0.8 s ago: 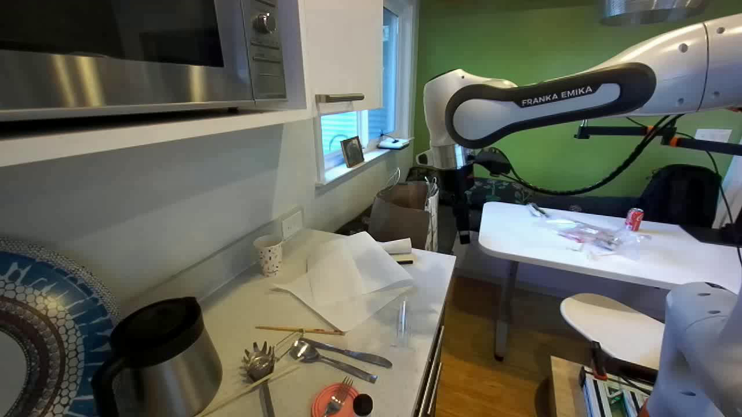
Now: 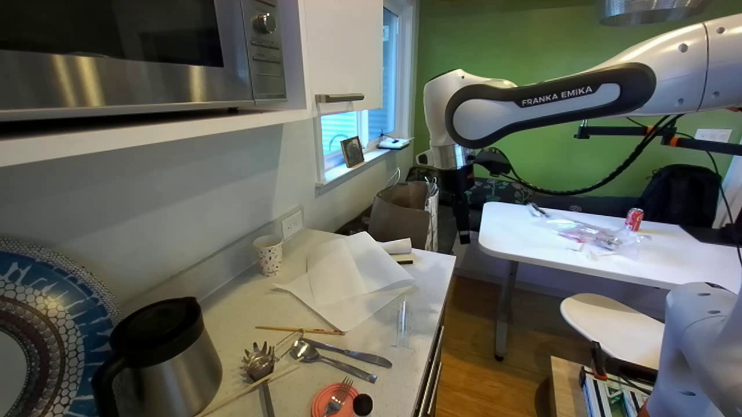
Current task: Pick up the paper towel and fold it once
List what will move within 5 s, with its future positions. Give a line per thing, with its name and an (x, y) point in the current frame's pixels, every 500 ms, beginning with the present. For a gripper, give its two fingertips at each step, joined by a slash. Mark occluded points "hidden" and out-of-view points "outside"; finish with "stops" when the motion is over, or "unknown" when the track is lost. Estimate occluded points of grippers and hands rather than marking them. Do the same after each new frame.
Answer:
white paper towel: (349, 279) (349, 279) (349, 279) (349, 279) (349, 279) (348, 279) (346, 280) (344, 274) (343, 263) (348, 243) (353, 233)
gripper: (462, 226)/(466, 242) (453, 231)/(453, 248) (423, 247)/(408, 264) (400, 262)/(381, 276) (382, 274)/(363, 288) (378, 286)/(358, 300) (370, 288)/(357, 297) (362, 288)/(361, 289) (359, 263)/(359, 263) (368, 229)/(367, 229) (379, 218)/(379, 218)

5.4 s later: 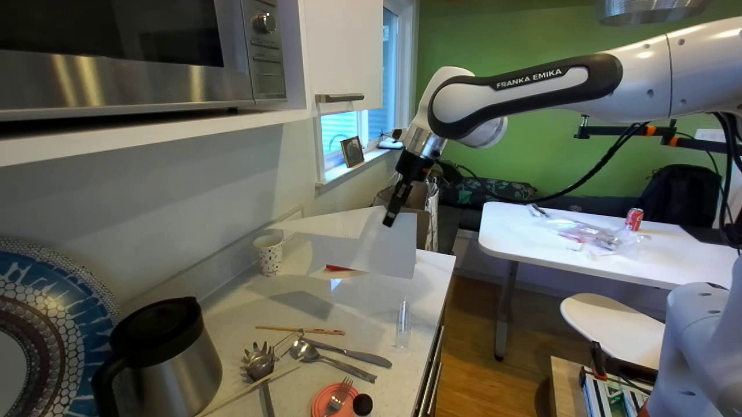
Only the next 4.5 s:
white paper towel: (354, 242) (364, 261) (357, 274) (344, 279) (334, 283) (331, 283) (328, 283) stops
gripper: (387, 226)/(387, 226) (392, 242)/(392, 242) (380, 255)/(380, 255) (368, 264)/(367, 264) (363, 271)/(363, 271) (368, 277)/(368, 277) (364, 280)/(364, 281) (354, 277)/(354, 277) (357, 267)/(350, 271) (367, 237)/(349, 247)

